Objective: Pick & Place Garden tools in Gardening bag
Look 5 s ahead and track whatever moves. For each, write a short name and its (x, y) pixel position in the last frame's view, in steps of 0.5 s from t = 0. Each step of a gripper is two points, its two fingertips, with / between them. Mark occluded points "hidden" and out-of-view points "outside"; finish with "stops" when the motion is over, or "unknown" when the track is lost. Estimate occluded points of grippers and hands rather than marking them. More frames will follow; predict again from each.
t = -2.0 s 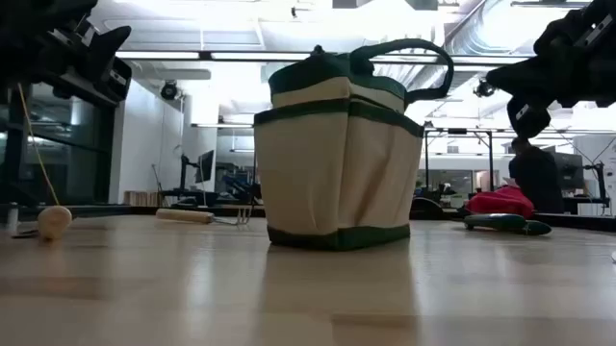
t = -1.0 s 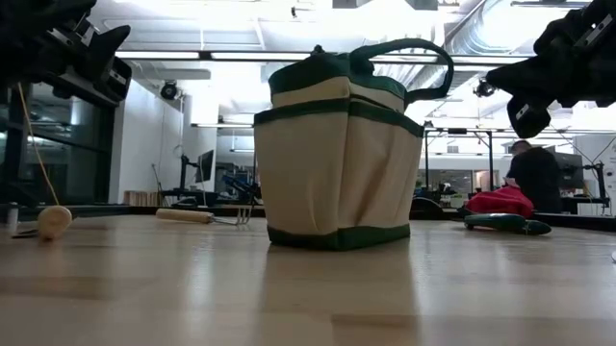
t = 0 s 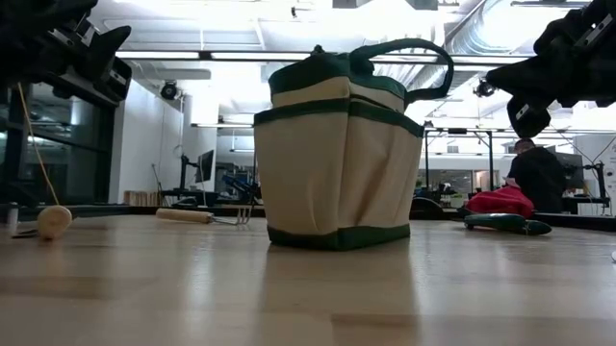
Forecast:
robot's right gripper: (488, 82)/(488, 82) (488, 82)/(488, 82) (488, 82)/(488, 82) (501, 66)/(501, 66) (491, 59)/(491, 59) (475, 102)/(475, 102) (488, 77)/(488, 77) (493, 99)/(493, 99) (506, 150)/(506, 150) (502, 163)/(511, 164) (504, 166)/(512, 166)

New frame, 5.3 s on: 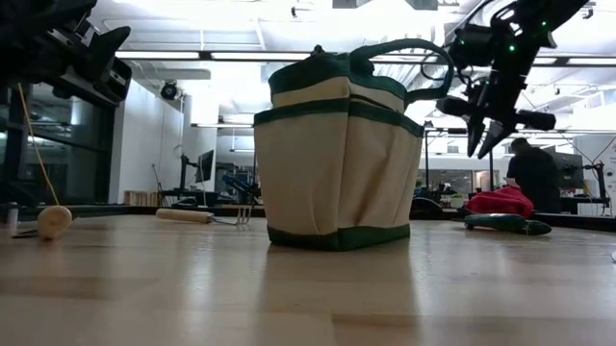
red gardening gloves: (500, 203) (500, 203) (500, 203) (500, 203) (500, 203) (500, 204) (488, 201) (456, 153) (424, 105) (394, 66) (373, 39)
robot's right gripper: (473, 156)/(481, 158) (479, 169)/(508, 173) (486, 180)/(522, 188) (491, 198)/(527, 205) (503, 205)/(528, 209) (514, 208)/(515, 208) (501, 204)/(502, 204) (483, 168)/(483, 168) (449, 103)/(449, 103) (429, 66)/(428, 66) (400, 44)/(400, 44)

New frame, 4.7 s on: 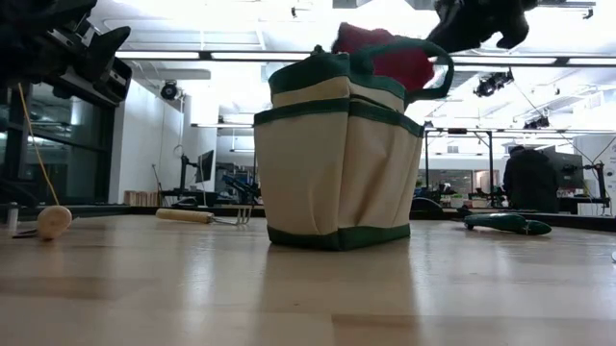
red gardening gloves: (384, 56) (366, 28) (333, 55) (341, 70) (361, 72) (362, 81) hidden hidden hidden hidden hidden
beige and green gardening bag: (340, 151) (340, 151) (340, 151) (341, 151) (347, 151) (351, 151) (353, 152) (350, 152) stops
robot's right gripper: (414, 58)/(413, 58) (393, 35)/(393, 35) (365, 65)/(365, 65) (374, 71)/(374, 71) (383, 80)/(383, 79) (390, 88)/(390, 88) (392, 114)/(392, 114) (385, 127)/(385, 127) (387, 128)/(379, 125) (384, 124)/(371, 122) (372, 109)/(363, 111)

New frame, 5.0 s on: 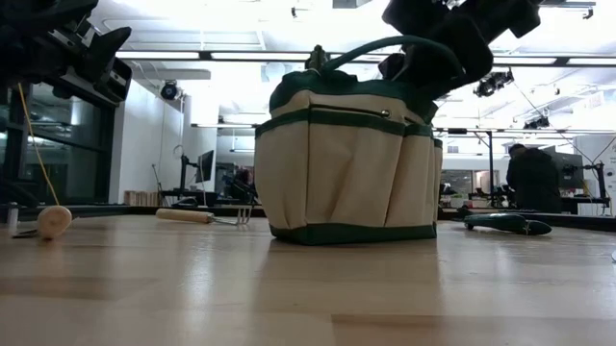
robot's right gripper: (372, 109)/(363, 111) (367, 97)/(361, 100) (376, 49)/(379, 60) (419, 96)/(432, 105) (452, 134)/(470, 139) (470, 165)/(492, 170) (468, 186)/(490, 193) (460, 194)/(481, 200) (458, 215)/(479, 219) (458, 217)/(478, 220) (465, 218)/(472, 219)

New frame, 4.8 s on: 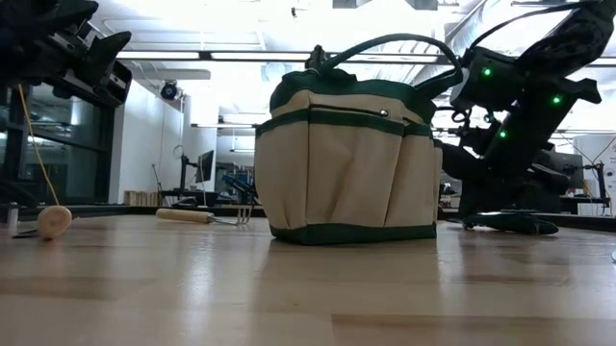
green pruning shears: (507, 223) (508, 224) (504, 223) (488, 216) (460, 198) (445, 179) (433, 144) (429, 103) (432, 82) (439, 77) (438, 76)
robot's right gripper: (463, 217)/(474, 219) (467, 218)/(469, 218) (466, 214)/(466, 214) (451, 175)/(451, 175) (428, 120)/(428, 120) (416, 78)/(416, 78) (409, 42)/(409, 42) (405, 1)/(405, 1) outside outside outside

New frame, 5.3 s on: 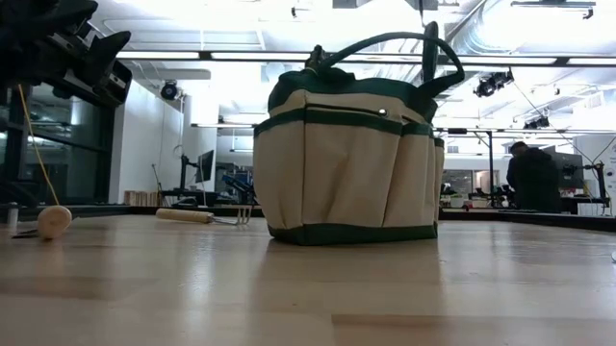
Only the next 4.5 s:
green pruning shears: (428, 79) (427, 71) (427, 89) (418, 99) (412, 111) (406, 123) (412, 113) (415, 109) (410, 102) (405, 95)
robot's right gripper: outside outside outside outside outside (376, 4)/(376, 4) outside outside outside outside

